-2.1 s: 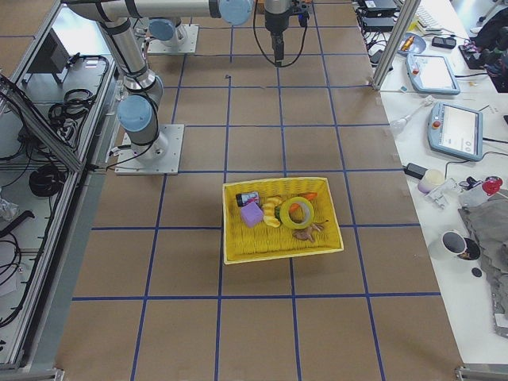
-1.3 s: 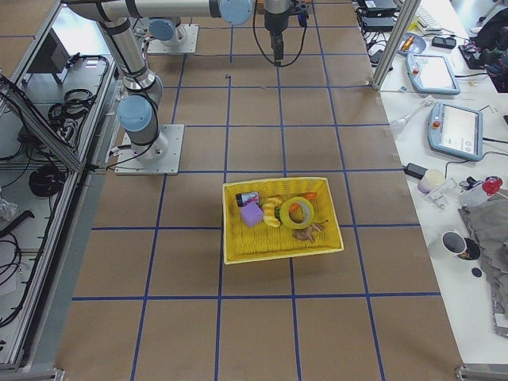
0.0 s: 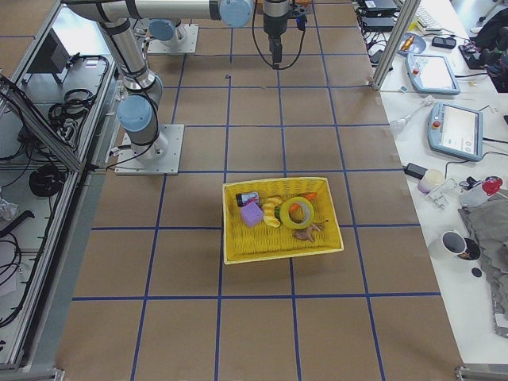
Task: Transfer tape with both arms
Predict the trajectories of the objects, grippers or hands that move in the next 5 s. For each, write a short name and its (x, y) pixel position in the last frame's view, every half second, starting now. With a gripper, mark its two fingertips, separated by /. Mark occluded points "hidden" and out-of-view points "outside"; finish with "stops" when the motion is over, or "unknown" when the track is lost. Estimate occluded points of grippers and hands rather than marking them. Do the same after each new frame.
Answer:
yellow tape roll: (297, 213) (297, 213) (297, 213) (297, 213) (297, 213) (297, 213) (297, 213) (297, 213) (297, 213) (298, 199) (301, 161)
robot's right gripper: (273, 52)/(275, 68) (273, 52)/(275, 69) (272, 53)/(275, 69) (273, 55)/(276, 71) (281, 63)/(283, 79) (289, 93)/(291, 111) (290, 151)/(299, 173) (290, 180)/(299, 203) (290, 189)/(296, 211) (291, 197)/(292, 203) (297, 171)/(299, 176)

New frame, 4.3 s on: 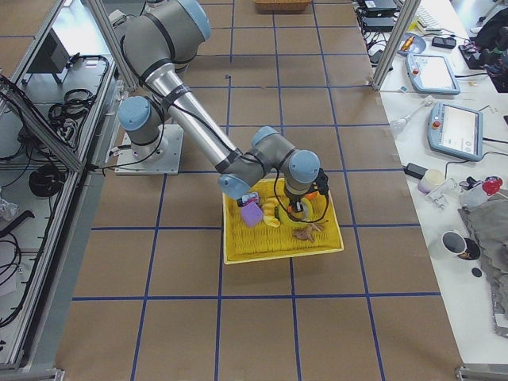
yellow tape roll: (297, 213) (300, 175) (303, 137) (305, 107) (308, 89) (310, 81) stops
robot's left gripper: outside outside outside outside outside outside outside outside outside (301, 17)/(305, 27) (307, 50)/(309, 60)
robot's right gripper: (290, 195)/(293, 206) (295, 184)/(296, 189) (303, 131)/(304, 135) (308, 91)/(308, 95) (311, 79)/(310, 82) (315, 72)/(313, 75) (313, 72)/(311, 75) (315, 61)/(310, 71) (318, 61)/(315, 75) (300, 66)/(299, 81) (290, 61)/(288, 77)

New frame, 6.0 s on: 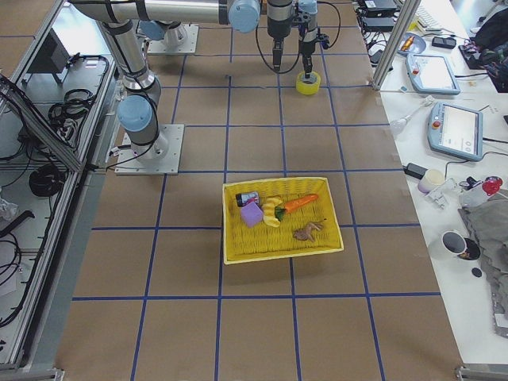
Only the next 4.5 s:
yellow tape roll: (308, 83) (309, 66) hidden hidden hidden hidden hidden hidden hidden hidden
robot's left gripper: (307, 73)/(308, 77) (308, 59)/(309, 61) (304, 11)/(304, 13) outside outside outside outside outside outside outside
robot's right gripper: (279, 54)/(277, 70) (276, 55)/(275, 71) (275, 55)/(273, 71) (275, 56)/(274, 72) (274, 59)/(273, 74) (273, 58)/(273, 73) (267, 59)/(268, 74) stops

